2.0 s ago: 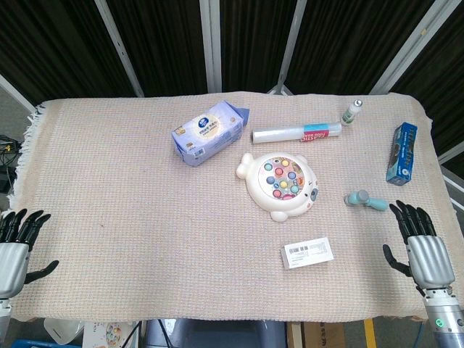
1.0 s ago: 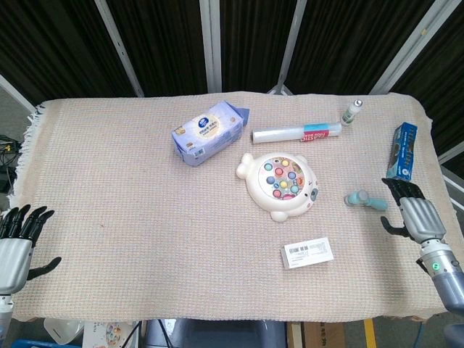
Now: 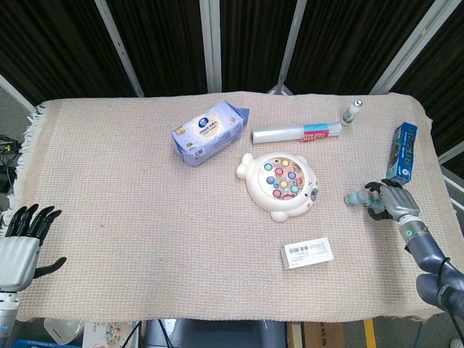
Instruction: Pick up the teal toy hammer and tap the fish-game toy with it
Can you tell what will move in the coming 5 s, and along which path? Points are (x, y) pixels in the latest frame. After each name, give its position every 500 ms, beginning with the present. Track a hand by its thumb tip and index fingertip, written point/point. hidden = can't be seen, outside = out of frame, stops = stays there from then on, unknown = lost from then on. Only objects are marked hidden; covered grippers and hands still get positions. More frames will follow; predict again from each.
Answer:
teal toy hammer: (365, 200) (365, 200) (365, 200) (365, 200) (363, 198) (353, 194) (326, 190) (312, 184) (309, 183) (304, 179) (298, 177)
right robot hand: (369, 209)/(365, 186) (366, 206)/(363, 190) (364, 205)/(362, 192) (364, 204)/(364, 193) (362, 202)/(362, 191) (352, 199)/(350, 187) (326, 196)/(322, 184) (312, 190)/(307, 177) (311, 188)/(304, 177) (306, 185)/(300, 173) (300, 184)/(295, 172)

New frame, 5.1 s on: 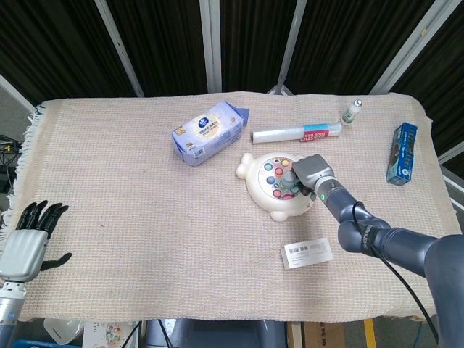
teal toy hammer: (297, 177) (302, 177) (317, 183) (335, 193) (341, 195) (344, 196) stops
right robot hand: (299, 183)/(294, 172) (304, 183)/(299, 172) (319, 189)/(314, 178) (336, 198)/(332, 188) (341, 200)/(337, 189) (344, 201)/(340, 190) (346, 203)/(342, 190) (347, 204)/(342, 189) (347, 204)/(341, 189) (347, 204)/(340, 189) (346, 203)/(336, 182)

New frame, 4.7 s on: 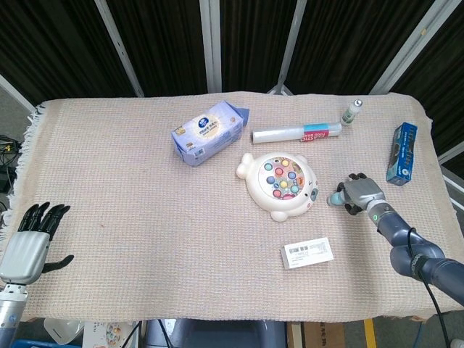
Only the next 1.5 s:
right robot hand: (347, 204)/(338, 189) (346, 202)/(335, 178) (345, 201)/(334, 172) (351, 200)/(340, 171)

